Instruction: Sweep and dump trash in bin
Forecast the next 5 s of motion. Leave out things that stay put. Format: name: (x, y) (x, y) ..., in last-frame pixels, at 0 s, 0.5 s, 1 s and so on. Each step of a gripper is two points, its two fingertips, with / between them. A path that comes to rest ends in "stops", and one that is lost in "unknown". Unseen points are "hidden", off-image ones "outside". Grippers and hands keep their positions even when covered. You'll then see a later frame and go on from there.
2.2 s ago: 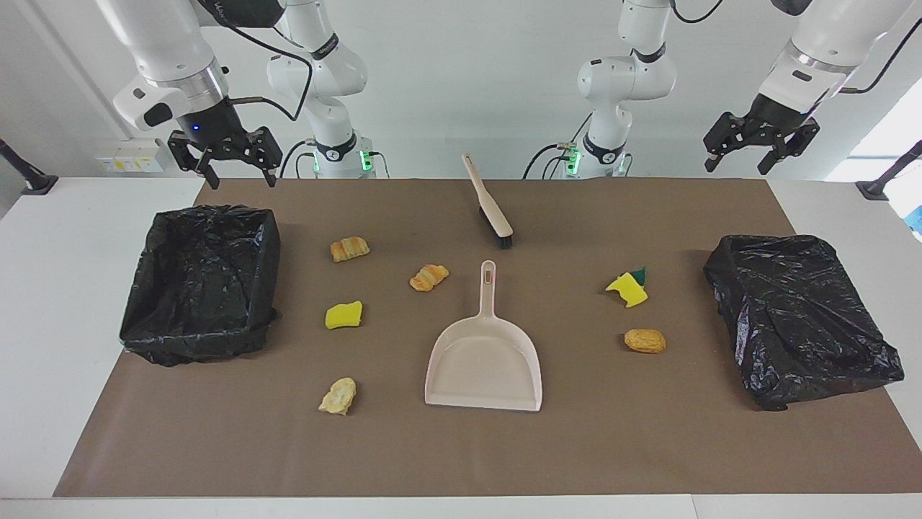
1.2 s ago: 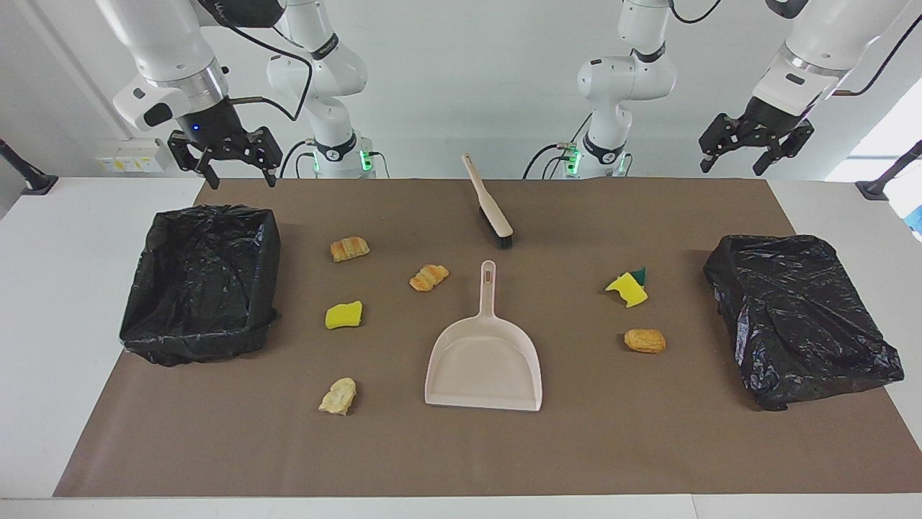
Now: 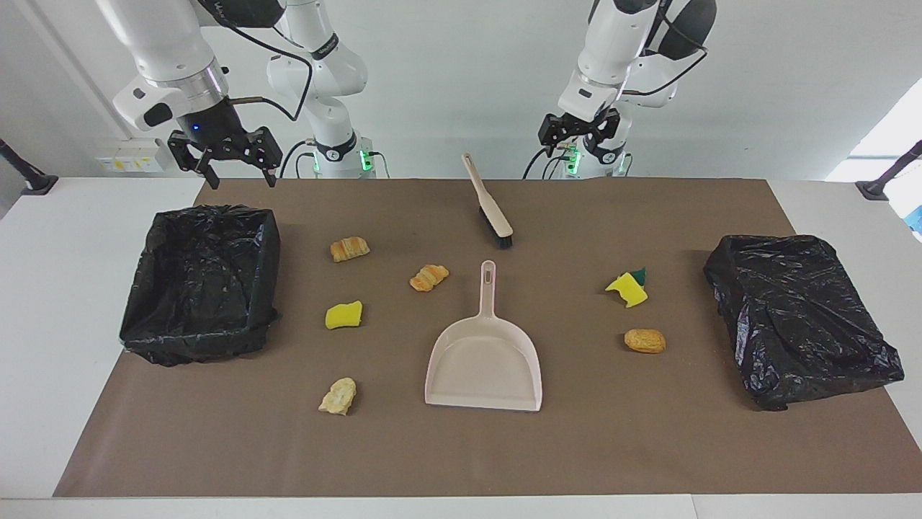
beige hand brush: (491, 206) (491, 206) (491, 206) (491, 206) (493, 207) (496, 208) (506, 212) (557, 222) (655, 242) (677, 252) (666, 255)
robot's left gripper: (554, 154)/(594, 150) (503, 163)/(539, 157) (460, 179)/(491, 170) (457, 178)/(487, 167) (462, 181)/(483, 173) (470, 184)/(478, 180) (493, 181)/(502, 178) (580, 180)/(591, 179) (654, 207)/(665, 205) (661, 216)/(672, 215) (648, 221)/(658, 220)
robot's right gripper: (218, 185)/(270, 183) (218, 185)/(270, 183) (218, 185)/(270, 183) (218, 185)/(270, 183) (221, 184)/(273, 182) (240, 195)/(292, 191) (289, 226)/(338, 219) (362, 267)/(409, 262) (446, 282)/(490, 282) (469, 296)/(509, 296) (470, 299)/(500, 300)

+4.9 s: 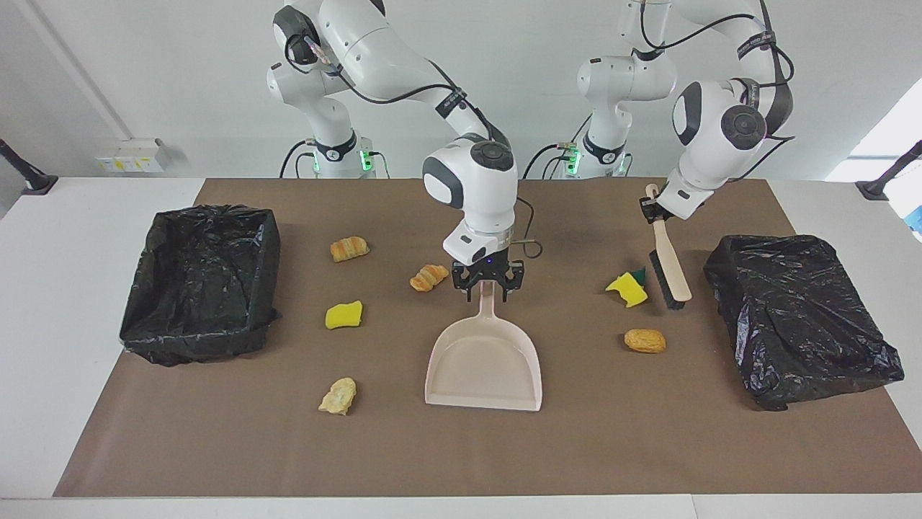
beige hand brush: (667, 255) (658, 254) (648, 253) (651, 257) (688, 276) (671, 288) (647, 283) (622, 277) (559, 266) (568, 266) (603, 268)
pale pink dustpan: (484, 353) (485, 353) (487, 352) (475, 338) (456, 316) (462, 306) (468, 305) stops
yellow-green sponge piece: (627, 290) (627, 290) (628, 290) (609, 295) (606, 296) (606, 296) (606, 296) (596, 295) (535, 290) (522, 289) (506, 287)
yellow-green sponge piece: (637, 278) (633, 279) (629, 280) (614, 282) (612, 283) (612, 283) (612, 283) (604, 282) (541, 276) (531, 278) (523, 284)
robot's left gripper: (651, 220)/(661, 219) (637, 220)/(647, 218) (607, 220)/(617, 218) (633, 226)/(643, 223) (670, 244)/(682, 243) (655, 250)/(666, 250) (615, 244)/(625, 243) (565, 235)/(574, 233) (531, 234)/(540, 232) (509, 232)/(518, 231) (562, 229)/(572, 227)
robot's right gripper: (469, 299)/(503, 299) (473, 299)/(496, 300) (480, 291)/(493, 289) (420, 279)/(432, 272) (401, 278)/(408, 267) (412, 286)/(416, 275) (417, 286)/(421, 275) stops

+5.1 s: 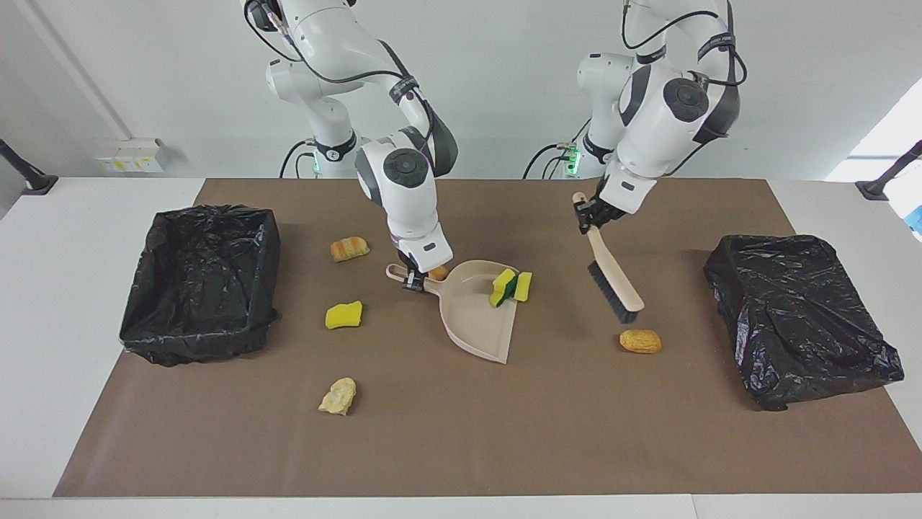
beige hand brush: (609, 268) (666, 284) (671, 301) (655, 306) (608, 297) (563, 278) (534, 268) (535, 263) (564, 261) (596, 246) (572, 239)
pale pink dustpan: (471, 307) (471, 307) (471, 307) (471, 307) (473, 305) (477, 303) (477, 303) (482, 294) (483, 287) (471, 279) (367, 284)
yellow-green sponge piece: (503, 287) (503, 287) (503, 287) (504, 286) (506, 285) (510, 283) (496, 291) (495, 285) (494, 278) (481, 271) (378, 275)
yellow-green sponge piece: (521, 285) (521, 285) (521, 285) (522, 285) (525, 285) (527, 283) (513, 286) (512, 277) (509, 268) (496, 261) (398, 265)
oval golden bread roll: (640, 340) (640, 340) (640, 340) (626, 338) (586, 331) (539, 317) (518, 321) (517, 312) (520, 301) (510, 293) (407, 301)
robot's left gripper: (577, 231)/(587, 229) (651, 243)/(663, 241) (653, 264)/(664, 262) (637, 272)/(648, 271) (573, 255)/(584, 254) (528, 234)/(538, 233) (506, 231)/(516, 230) (519, 222)/(529, 222) (560, 224)/(572, 223) (594, 196)/(606, 195) (573, 202)/(584, 201)
robot's right gripper: (419, 290)/(423, 280) (419, 290)/(423, 280) (419, 290)/(423, 280) (419, 290)/(423, 280) (425, 288)/(429, 277) (426, 287)/(430, 277) (427, 287)/(430, 276) (434, 283)/(437, 272) (430, 287)/(430, 275) (404, 278)/(405, 266) (297, 286)/(300, 273)

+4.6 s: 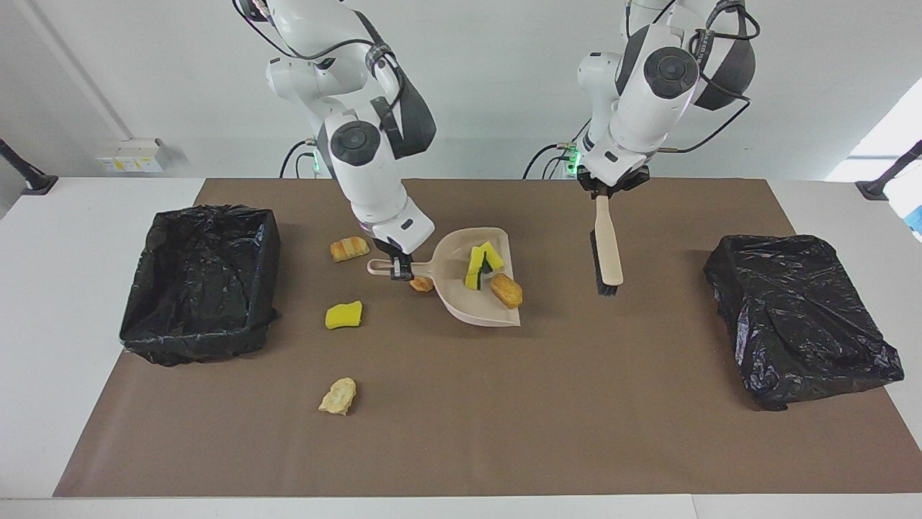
beige hand brush: (605, 239) (559, 239) (520, 237) (507, 234) (497, 231) stops
pale pink dustpan: (465, 275) (327, 288) (256, 282) (214, 267) (172, 253) (155, 241) (181, 246) (253, 272) (370, 310) (462, 341) (492, 353)
yellow-green sponge piece: (475, 268) (339, 278) (272, 271) (232, 260) (194, 248) (213, 250) hidden (220, 251) stops
yellow-green sponge piece: (491, 258) (360, 268) (295, 263) (254, 253) (215, 242) (214, 251) hidden (216, 255) stops
oval golden bread roll: (506, 290) (367, 305) (300, 299) (270, 290) (243, 281) (241, 277) (242, 275) hidden (242, 275) stops
robot's left gripper: (592, 196)/(604, 196) (552, 203)/(563, 203) (496, 202)/(506, 201) (483, 198)/(492, 197) (482, 204)/(491, 204) (481, 205)/(495, 205) (484, 211)/(519, 208) (550, 225)/(587, 221) (624, 219)/(664, 219) (662, 190)/(707, 193) (672, 170)/(719, 174)
robot's right gripper: (382, 276)/(383, 263) (263, 284)/(267, 271) (152, 264)/(158, 251) (97, 234)/(103, 221) (77, 219)/(84, 206) (54, 194)/(63, 182) (142, 215)/(153, 205) (246, 232)/(261, 225) (349, 258)/(363, 254) (445, 281)/(459, 280) (485, 304)/(507, 304)

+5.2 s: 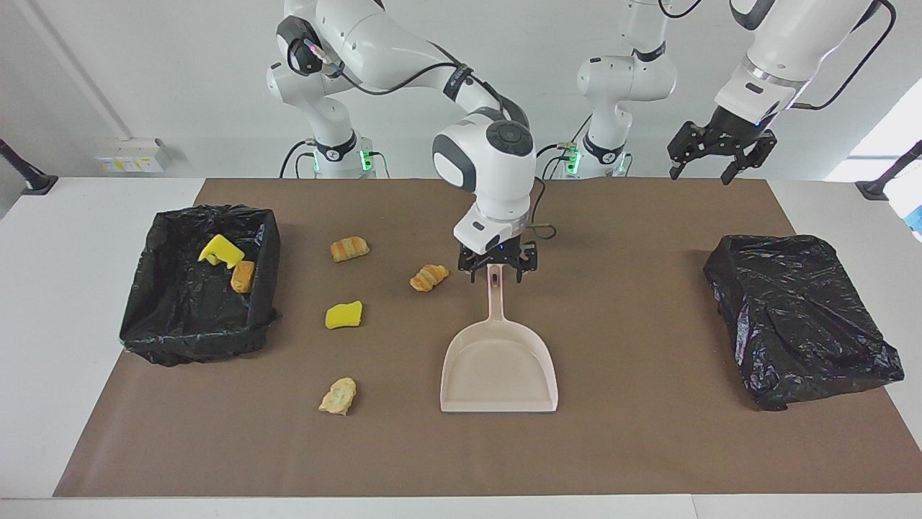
beige hand brush: (491, 234) (491, 234) (491, 234) (491, 234) (491, 234) (490, 234) (420, 247) (371, 273) (358, 291) (347, 324) (391, 334)
pale pink dustpan: (498, 356) (498, 356) (498, 356) (498, 356) (498, 356) (498, 356) (498, 356) (505, 349) (518, 341) (547, 317) (550, 255)
pale striped pastry: (339, 395) (339, 395) (339, 395) (339, 395) (339, 395) (339, 395) (339, 395) (339, 395) (339, 395) (344, 392) (377, 373)
robot's left gripper: (675, 175)/(723, 179) (656, 211)/(704, 213) (611, 248)/(659, 250) (527, 282)/(572, 285) (498, 295)/(541, 298) (479, 293)/(519, 295) (486, 295)/(510, 296) (512, 283)/(526, 285) (595, 250)/(608, 258) (627, 213)/(636, 223) (605, 216)/(612, 226)
robot's right gripper: (475, 285)/(514, 285) (467, 216)/(506, 217) (463, 196)/(499, 196) (473, 204)/(500, 202) (483, 206)/(493, 206) (458, 204)/(467, 204) (418, 208)/(428, 209) (356, 243)/(367, 242) (319, 301)/(330, 298) (306, 351)/(318, 347) (360, 303)/(370, 299)

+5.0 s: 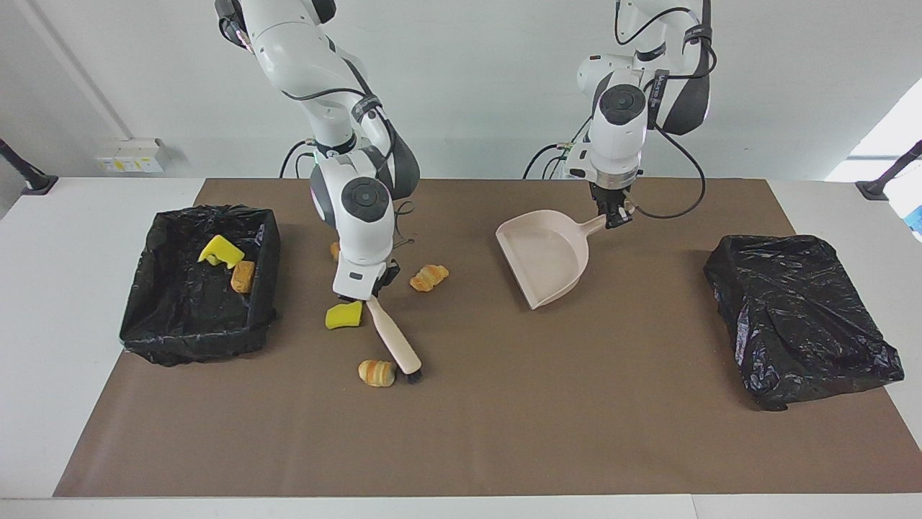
beige hand brush: (392, 334) (367, 350) (360, 360) (368, 338) (373, 300) (318, 300) (339, 299) (377, 292) (395, 265) (351, 223) (339, 207)
pale pink dustpan: (550, 254) (539, 259) (531, 263) (529, 265) (529, 266) (529, 267) (528, 267) (526, 267) (521, 275) stops
pale striped pastry: (377, 372) (379, 372) (383, 370) (408, 348) (455, 308) (461, 303) (461, 303) (462, 303) (470, 301) stops
yellow sponge piece: (343, 314) (343, 314) (343, 314) (343, 314) (343, 314) (343, 314) (366, 311) (403, 305) (438, 294) stops
robot's left gripper: (604, 216)/(611, 226) (591, 224)/(598, 234) (578, 227)/(585, 236) (578, 227)/(585, 236) (578, 227)/(585, 236) (578, 227)/(585, 236) (577, 227)/(584, 236) (573, 231)/(580, 240) stops
robot's right gripper: (361, 302)/(371, 298) (342, 309)/(353, 305) (341, 315)/(351, 311) (392, 280)/(400, 273) (359, 261)/(369, 255) (296, 265)/(307, 262) (324, 263)/(334, 261) (387, 251)/(396, 250) (391, 230)/(401, 229) (368, 186)/(378, 190) (361, 171)/(369, 176)

